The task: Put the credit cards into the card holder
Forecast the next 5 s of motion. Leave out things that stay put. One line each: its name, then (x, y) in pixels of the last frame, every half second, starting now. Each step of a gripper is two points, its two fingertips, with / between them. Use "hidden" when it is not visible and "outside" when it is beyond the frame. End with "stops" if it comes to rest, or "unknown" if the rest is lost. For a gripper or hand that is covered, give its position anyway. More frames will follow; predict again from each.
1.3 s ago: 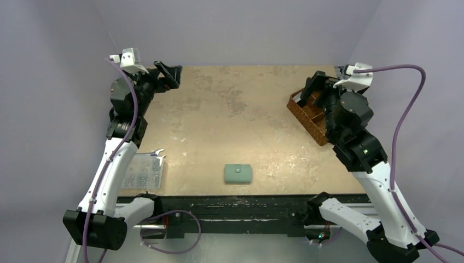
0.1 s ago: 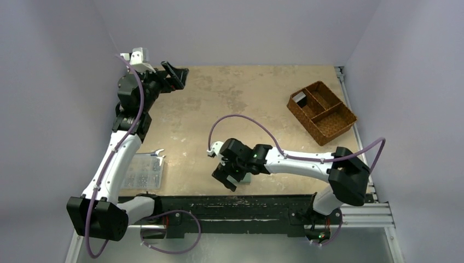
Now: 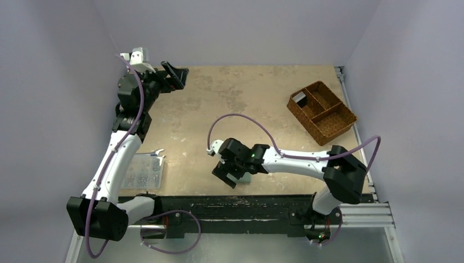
green card holder: (238, 174) (241, 171) (244, 167) (246, 165) (245, 166) (243, 165) (246, 161) (249, 161) (250, 159) stops
robot's left gripper: (167, 71)/(187, 69) (178, 81)/(195, 77) (223, 144)/(233, 141) (239, 153)/(242, 152) (244, 158)/(245, 157) (244, 156)/(245, 156) (236, 148)/(246, 148) (230, 157)/(241, 155) (237, 150)/(242, 149) (231, 145)/(233, 145) (231, 148)/(232, 147)
robot's right gripper: (228, 181)/(238, 164) (234, 166)/(249, 151) (245, 153)/(256, 150) (246, 162)/(255, 158) (246, 162)/(249, 160) (255, 154)/(255, 154) (248, 146)/(249, 146) (247, 142)/(247, 142) (246, 139)/(249, 140) (254, 149)/(268, 149) (255, 152)/(266, 155)

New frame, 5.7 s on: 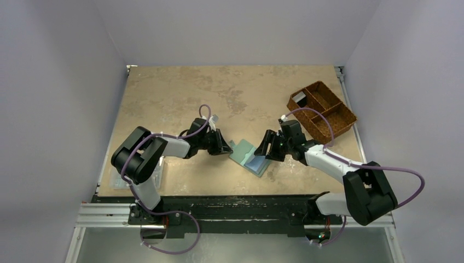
robot's left gripper: (231, 152)/(232, 151) (232, 152)/(233, 151) (230, 153)/(235, 152) (227, 140)/(233, 140) (242, 160)/(242, 160) (240, 162)/(241, 162) (240, 162)/(241, 162) (240, 162)/(241, 162) (240, 161)/(241, 161) (239, 161)/(240, 160) (232, 159)/(234, 159)
robot's right gripper: (255, 153)/(266, 157) (250, 150)/(259, 155) (242, 152)/(252, 157) (235, 140)/(242, 144) (245, 138)/(253, 141) (257, 156)/(270, 163) (257, 156)/(267, 162) (255, 157)/(265, 163) (248, 156)/(259, 161) (246, 151)/(256, 157) (240, 147)/(250, 152)

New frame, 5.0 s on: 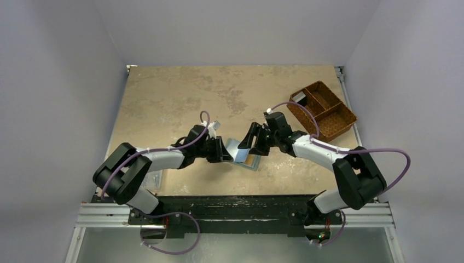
robot's left gripper: (230, 159)/(233, 158) (225, 152)/(232, 151) (223, 155)/(230, 154) (228, 156)/(234, 155) (230, 159)/(233, 158) (229, 158)/(231, 157) (228, 158)/(230, 158) (226, 157)/(229, 156) (221, 156)/(223, 155) stops
robot's right gripper: (239, 147)/(249, 152) (233, 146)/(244, 151) (227, 140)/(237, 144) (235, 135)/(246, 140) (240, 142)/(250, 144) (239, 138)/(249, 139) (235, 141)/(245, 142) (233, 144)/(242, 145) (235, 142)/(246, 143) stops

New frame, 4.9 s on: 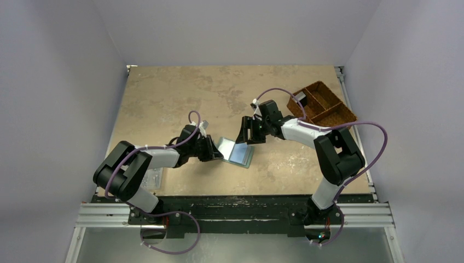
green card holder: (236, 152) (236, 152) (234, 152) (234, 152) (234, 152) (234, 152) (231, 152) (224, 154) (220, 155) stops
robot's left gripper: (221, 156)/(223, 156) (222, 157)/(223, 156) (216, 151)/(221, 149) (220, 156)/(222, 155) (220, 156)/(221, 156) (220, 156)/(221, 156) (220, 156)/(221, 156) (219, 157)/(220, 157) (212, 148)/(212, 148) (210, 154)/(210, 153) (206, 156)/(206, 156)
robot's right gripper: (236, 142)/(247, 143) (229, 145)/(239, 146) (224, 147)/(233, 149) (235, 144)/(245, 146) (237, 148)/(245, 150) (237, 150)/(246, 151) (233, 149)/(242, 151) (222, 145)/(232, 149) (220, 145)/(229, 148) (214, 150)/(223, 153) (202, 156)/(212, 158)

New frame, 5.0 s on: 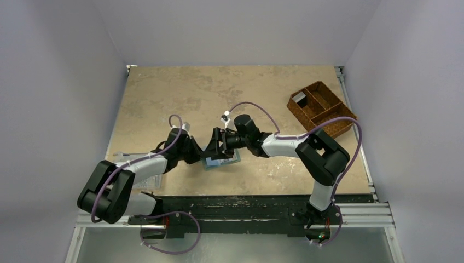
robot's left gripper: (206, 156)/(207, 156) (197, 146)/(199, 145) (207, 157)/(207, 156) (206, 157)/(207, 157) (208, 155)/(209, 155) (212, 150)/(213, 150) (212, 150)/(213, 149) (212, 149)/(213, 149) (208, 148)/(211, 147) (207, 154)/(213, 151) (208, 156)/(212, 154)
robot's right gripper: (202, 156)/(212, 158) (222, 147)/(230, 146) (213, 159)/(213, 159) (220, 156)/(222, 155) (216, 159)/(219, 157) (218, 161)/(222, 160) (214, 154)/(218, 152) (215, 154)/(217, 153) (220, 150)/(220, 150) (219, 151)/(219, 151) (220, 150)/(223, 150)

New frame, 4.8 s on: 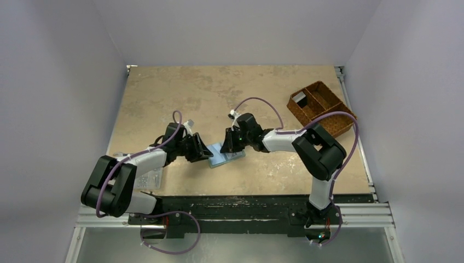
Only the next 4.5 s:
robot's left gripper: (208, 157)/(212, 154) (209, 156)/(211, 155) (208, 157)/(211, 156) (210, 156)/(213, 154) (211, 147)/(215, 145) (212, 146)/(215, 144) (215, 145)/(217, 144) (219, 145)/(221, 143) (234, 144)/(238, 141) (234, 143)/(239, 139)
robot's right gripper: (221, 151)/(222, 151) (214, 156)/(214, 156) (217, 151)/(218, 151) (221, 148)/(221, 148) (221, 148)/(222, 148) (221, 148)/(222, 148) (221, 148)/(222, 148) (229, 144)/(231, 143) (253, 134)/(257, 134) (248, 140)/(253, 140)

